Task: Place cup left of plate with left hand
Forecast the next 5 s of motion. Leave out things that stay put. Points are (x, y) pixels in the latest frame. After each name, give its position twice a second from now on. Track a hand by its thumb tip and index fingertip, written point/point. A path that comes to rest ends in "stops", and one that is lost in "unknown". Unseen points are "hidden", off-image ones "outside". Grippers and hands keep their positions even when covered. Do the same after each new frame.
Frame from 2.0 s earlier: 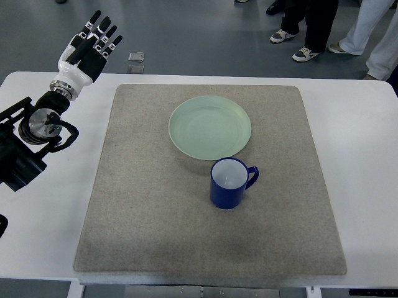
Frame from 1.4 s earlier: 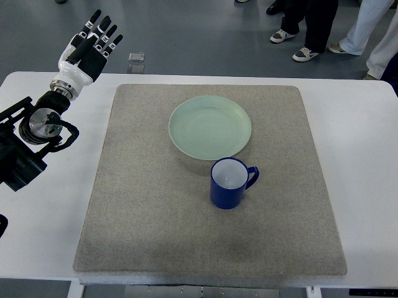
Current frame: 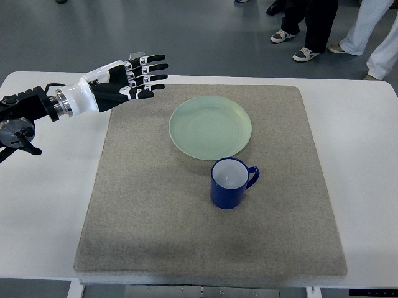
black and white robot hand: (152, 94)/(164, 57) (154, 102)/(165, 65) (155, 110)/(166, 73) (157, 125)/(171, 87) (159, 151)/(181, 109) (173, 178)/(199, 136) (188, 191)/(217, 147) (197, 198)/(227, 154) (205, 197)/(232, 153) (211, 196)/(236, 152) (215, 197)/(240, 154)

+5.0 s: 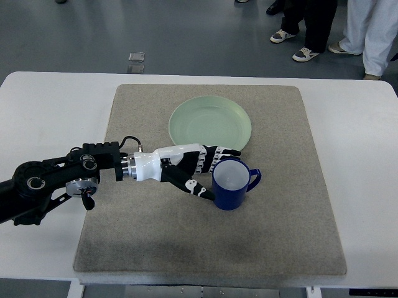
blue mug with white interior: (233, 184) (233, 188) (232, 193) (233, 180) (230, 159) (207, 124) (170, 101) (144, 94) (140, 91) (143, 94) (142, 95)
black and white robot hand: (215, 197)/(240, 153) (219, 198)/(240, 160) (223, 198)/(241, 166) (225, 183)/(242, 154) (222, 163)/(238, 133) (203, 129)/(211, 98) (171, 104)/(169, 76) (149, 96)/(141, 69) (145, 92)/(136, 66) (147, 97)/(138, 70) (147, 98)/(135, 68)

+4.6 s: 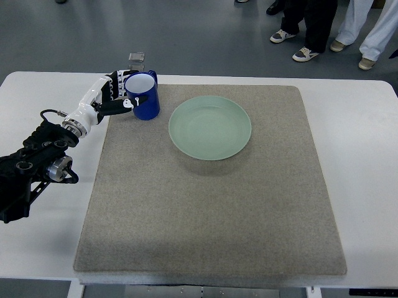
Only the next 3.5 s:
black and white robot hand: (147, 98)/(138, 71) (146, 98)/(134, 67) (145, 99)/(130, 63) (131, 79)/(109, 44) (115, 46)/(91, 23) (108, 27)/(90, 13) (105, 22)/(91, 8) (105, 19)/(90, 6)

